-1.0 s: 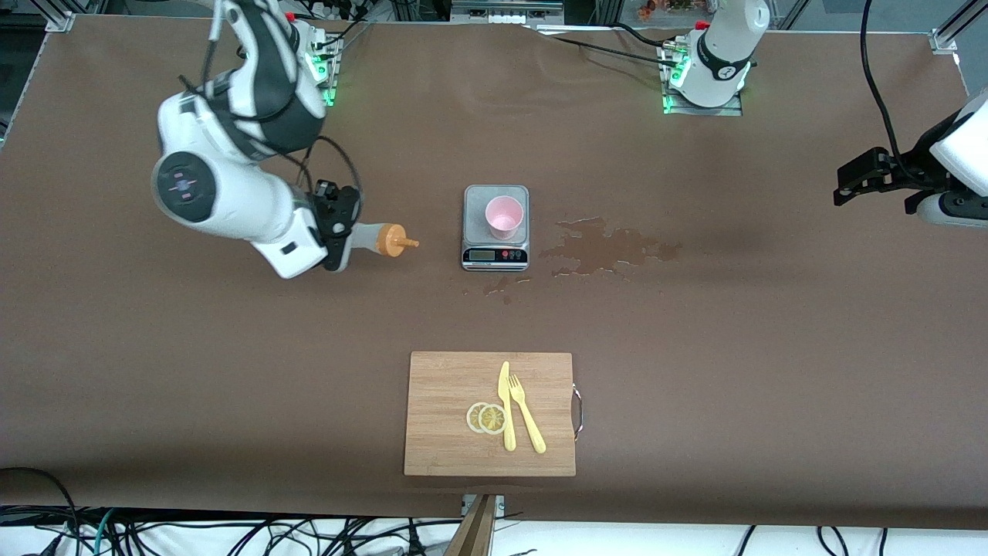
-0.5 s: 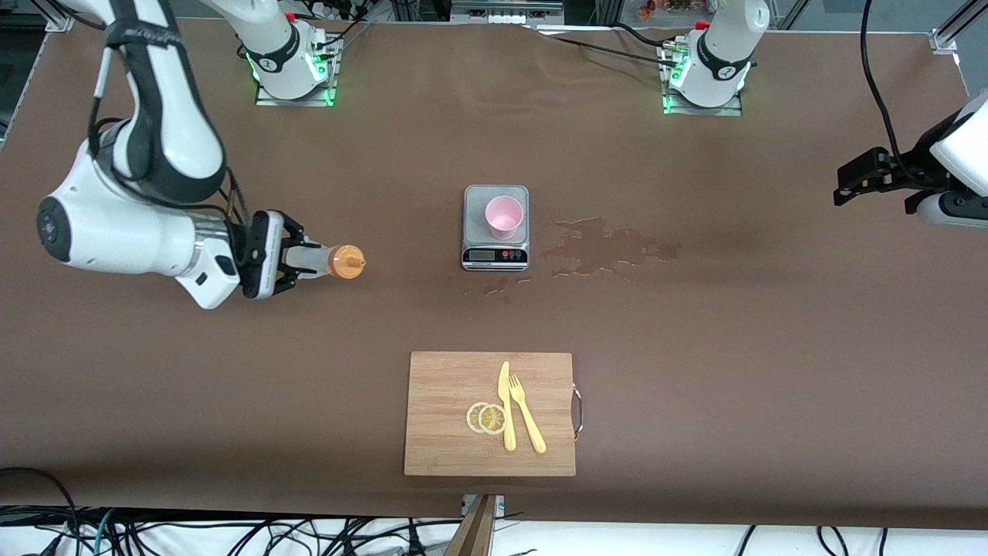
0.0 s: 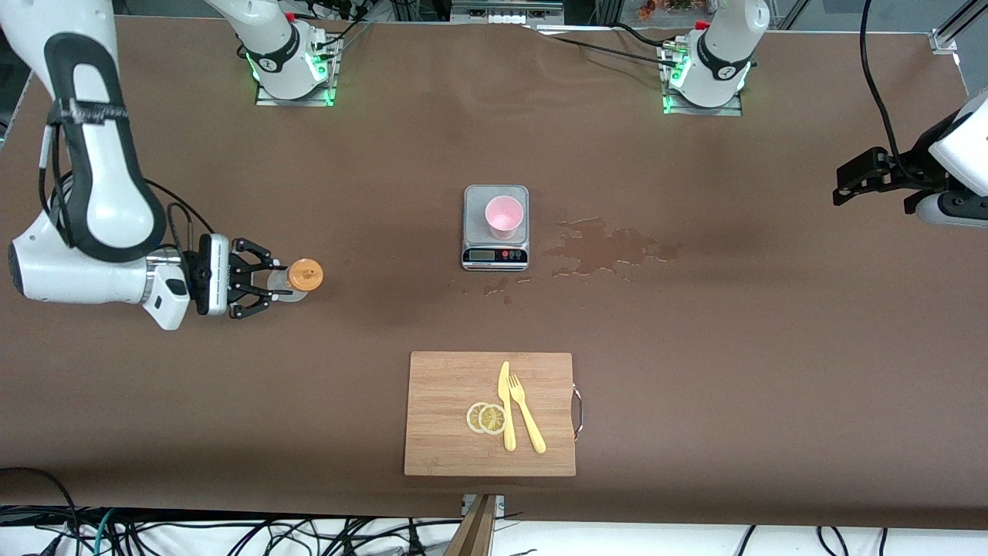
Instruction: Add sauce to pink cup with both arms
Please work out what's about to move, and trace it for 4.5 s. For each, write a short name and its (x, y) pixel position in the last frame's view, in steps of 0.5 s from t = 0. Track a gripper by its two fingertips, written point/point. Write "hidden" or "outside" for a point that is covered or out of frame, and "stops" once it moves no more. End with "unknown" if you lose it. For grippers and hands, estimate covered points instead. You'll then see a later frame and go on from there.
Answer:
robot's right gripper: (289, 292)/(289, 271) (290, 295)/(289, 276) (295, 290)/(293, 269) (287, 291)/(285, 266) (265, 301)/(260, 262) (200, 300)/(194, 256) (163, 290)/(167, 238) (140, 253)/(177, 205) (132, 207)/(188, 182) (136, 190)/(193, 176)

